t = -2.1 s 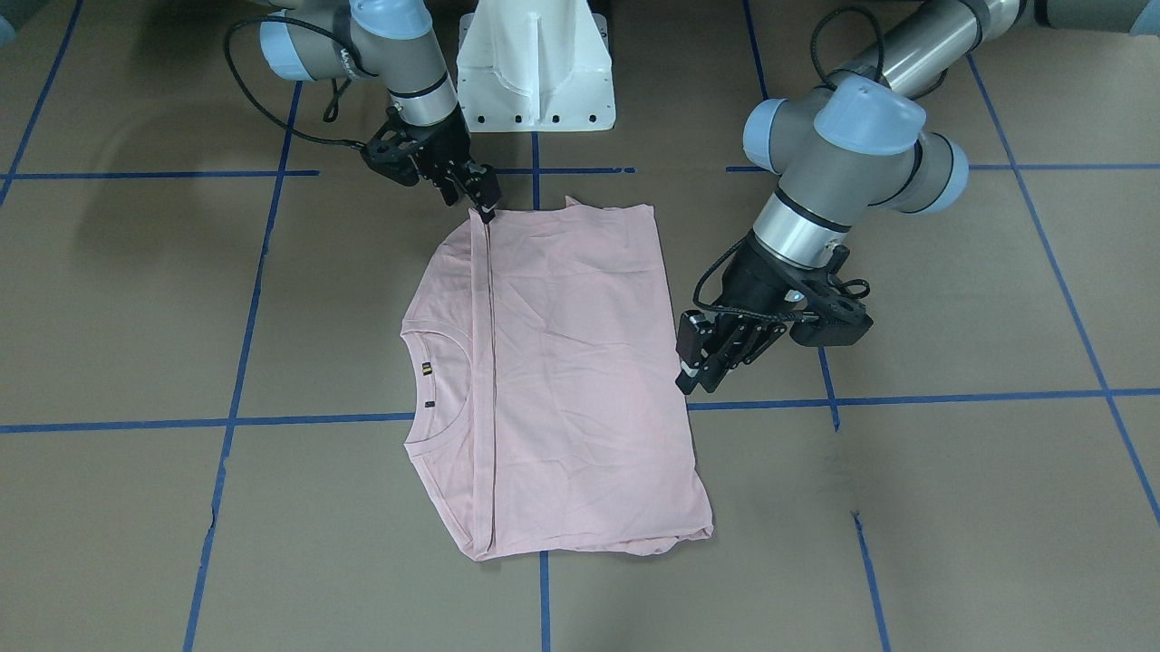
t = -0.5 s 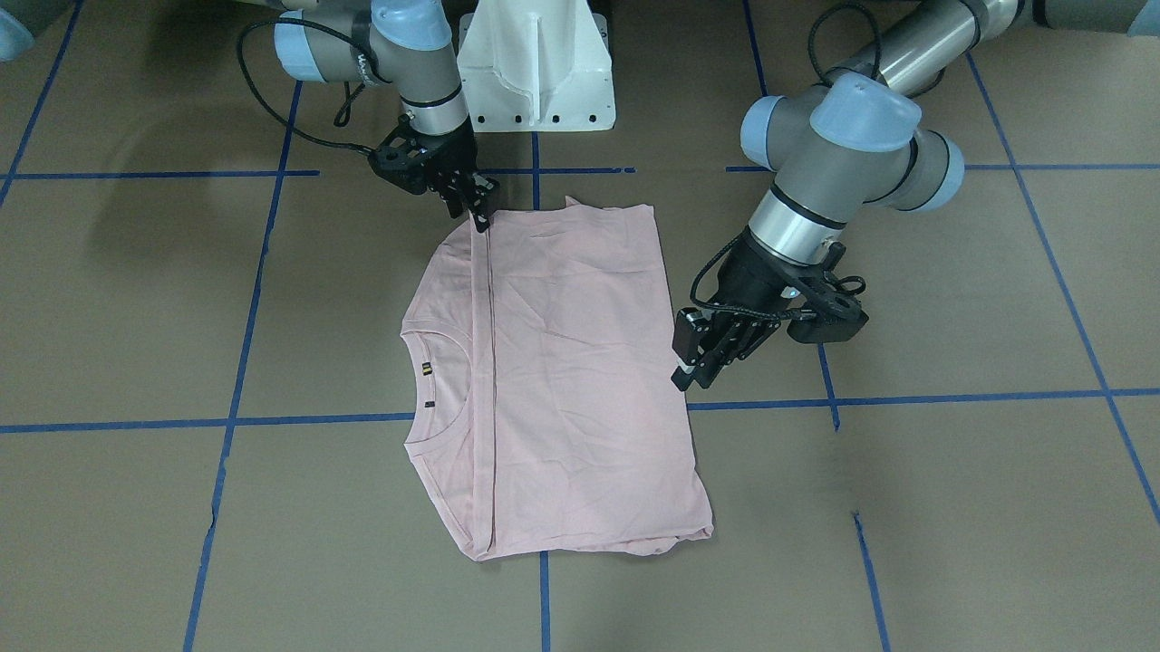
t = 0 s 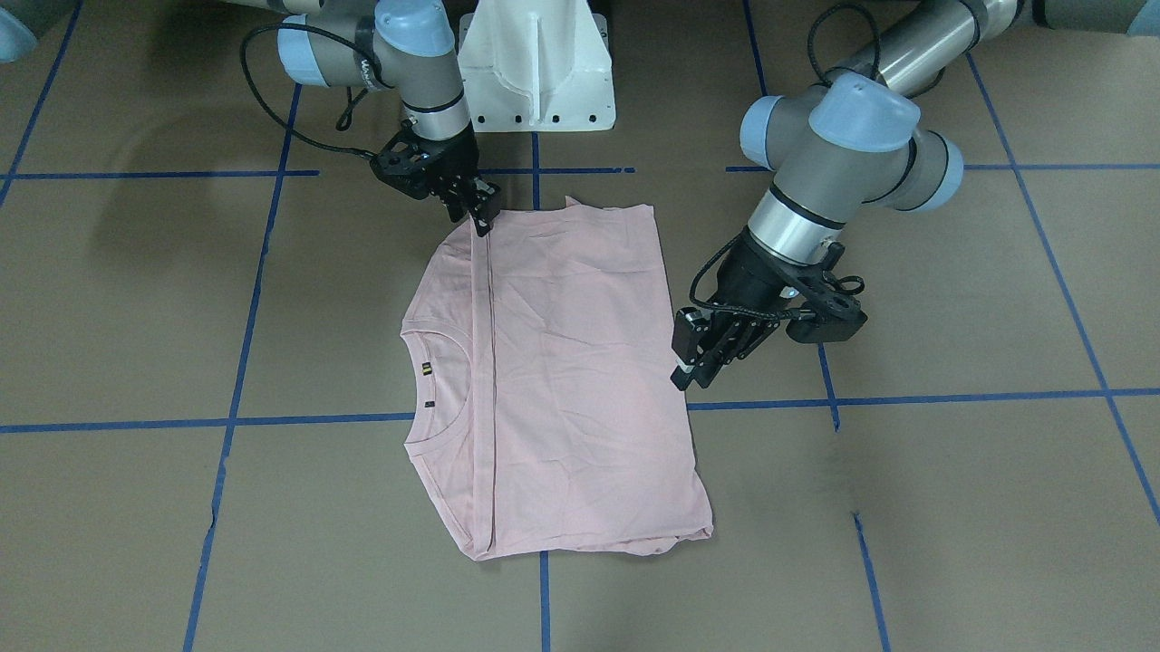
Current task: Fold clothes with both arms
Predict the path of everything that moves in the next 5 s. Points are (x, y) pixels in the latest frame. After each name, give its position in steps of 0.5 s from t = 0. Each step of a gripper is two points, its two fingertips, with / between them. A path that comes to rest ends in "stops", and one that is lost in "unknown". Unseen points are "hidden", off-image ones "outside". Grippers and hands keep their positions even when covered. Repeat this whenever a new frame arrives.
robot's left gripper: (696, 389)/(675, 391) (695, 385)/(673, 387) (687, 356)/(666, 358) (670, 256)/(651, 260) (660, 216)/(640, 223) (653, 209)/(633, 217) (658, 212)/(638, 221) (658, 212)/(639, 220) (654, 211)/(637, 218) (649, 210)/(636, 216) (642, 207)/(642, 207)

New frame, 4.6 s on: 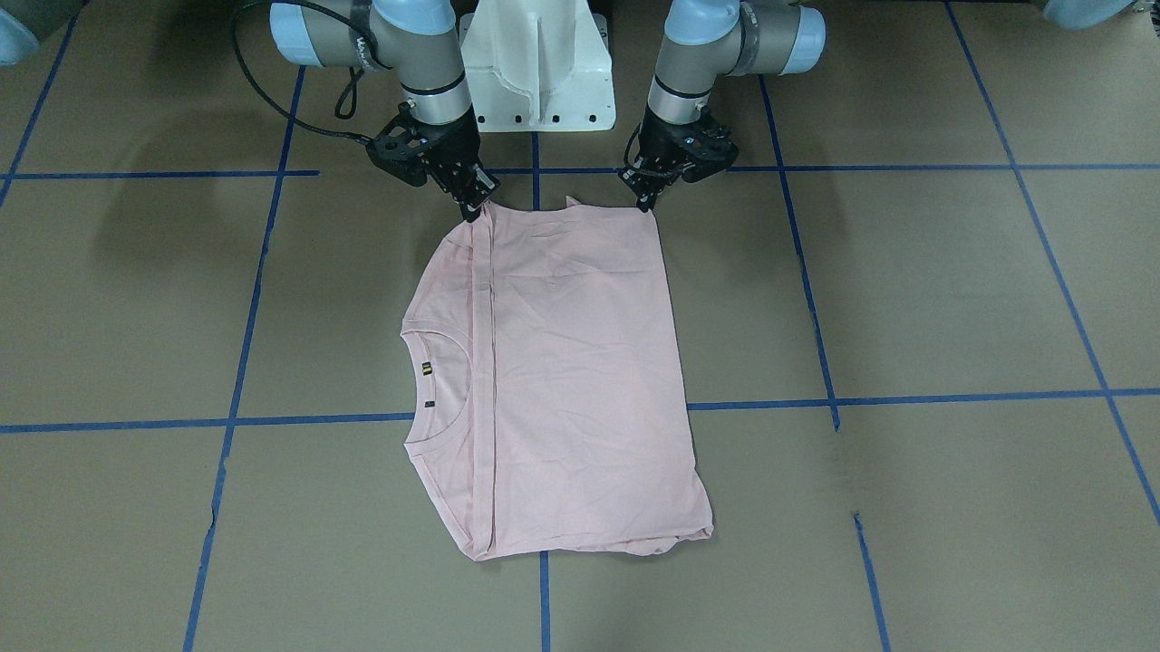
pink T-shirt: (558, 382) (556, 368) (553, 354) (553, 351) (559, 378) (566, 405) (570, 426) stops
robot's left gripper: (646, 212)/(639, 215) (639, 197)/(639, 197) (635, 166)/(634, 166) (639, 197)/(638, 197) (680, 325)/(679, 326) (692, 403)/(691, 403) (726, 485)/(721, 486) (770, 510)/(724, 518) (871, 470)/(801, 463) (1121, 411)/(1044, 384) outside
robot's right gripper: (473, 220)/(473, 220) (473, 219)/(472, 219) (461, 197)/(461, 197) (453, 199)/(453, 199) (477, 318)/(476, 317) (485, 412)/(485, 412) (479, 493)/(474, 490) (453, 565)/(398, 536) (283, 577)/(217, 551) outside outside

